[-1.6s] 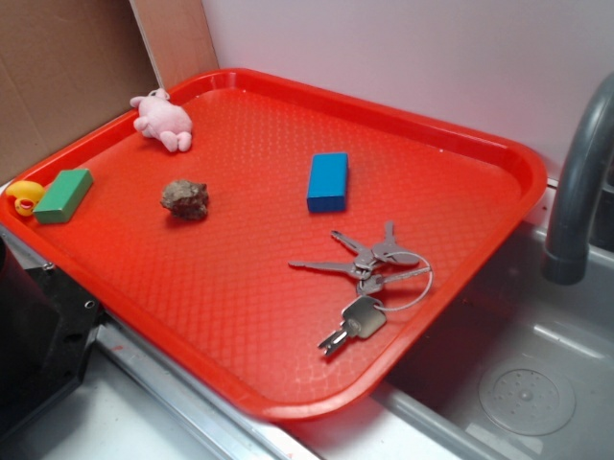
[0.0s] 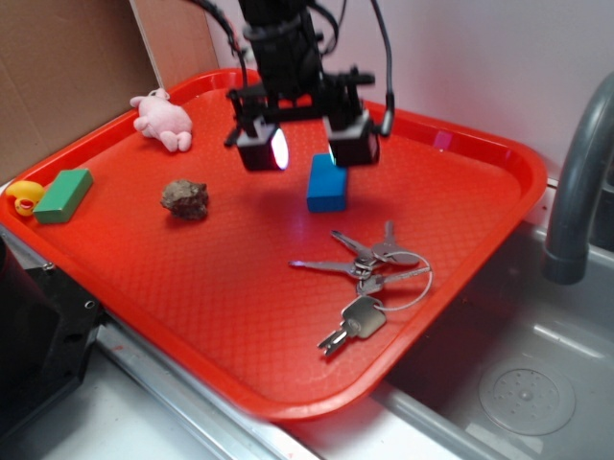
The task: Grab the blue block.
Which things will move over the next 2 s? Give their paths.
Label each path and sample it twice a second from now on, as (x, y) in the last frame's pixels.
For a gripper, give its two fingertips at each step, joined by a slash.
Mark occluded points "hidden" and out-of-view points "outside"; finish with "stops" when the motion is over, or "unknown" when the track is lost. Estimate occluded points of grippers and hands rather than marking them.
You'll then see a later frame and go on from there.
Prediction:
blue block: (327, 182) (324, 177) (315, 173) (277, 149) (203, 78)
black robot gripper: (272, 168)/(343, 165) (284, 180)/(347, 180) (285, 186)/(340, 188) (252, 157)/(295, 161) (183, 84)/(220, 88)

